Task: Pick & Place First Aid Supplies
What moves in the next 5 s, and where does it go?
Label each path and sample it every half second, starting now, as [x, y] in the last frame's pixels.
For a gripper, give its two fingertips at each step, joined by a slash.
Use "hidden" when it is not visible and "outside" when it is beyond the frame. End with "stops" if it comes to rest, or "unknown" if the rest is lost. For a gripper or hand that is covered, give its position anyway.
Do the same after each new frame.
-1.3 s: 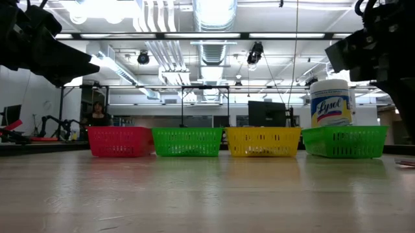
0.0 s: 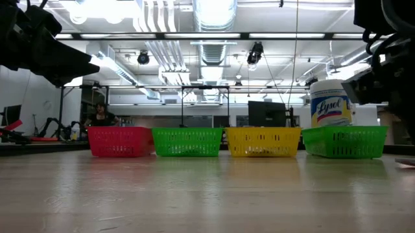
small red and white first aid packet: [409, 162] [404, 149] [400, 135] [396, 121] [326, 82] [276, 93] [259, 115] [265, 129] [265, 143] [265, 147] [265, 148]
robot's right gripper: outside outside outside [412, 132]/[412, 132] [327, 87]/[327, 87] [276, 95]/[276, 95] [260, 120]/[260, 120] [266, 129]/[266, 129] [271, 133]/[269, 132] [259, 112]/[257, 111] [277, 72]/[275, 73]

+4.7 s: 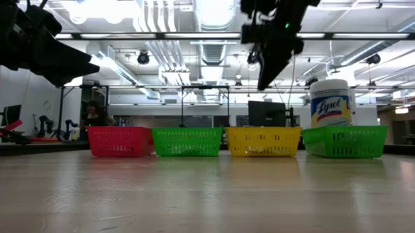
robot's right gripper: [260, 93]/[259, 93] [293, 68]/[292, 69] [322, 66]/[320, 69] [330, 40]/[327, 42] [349, 6]/[345, 10] [344, 6]/[340, 10] [340, 36]/[337, 39] [336, 43]/[332, 45] [335, 53]/[331, 56] stops

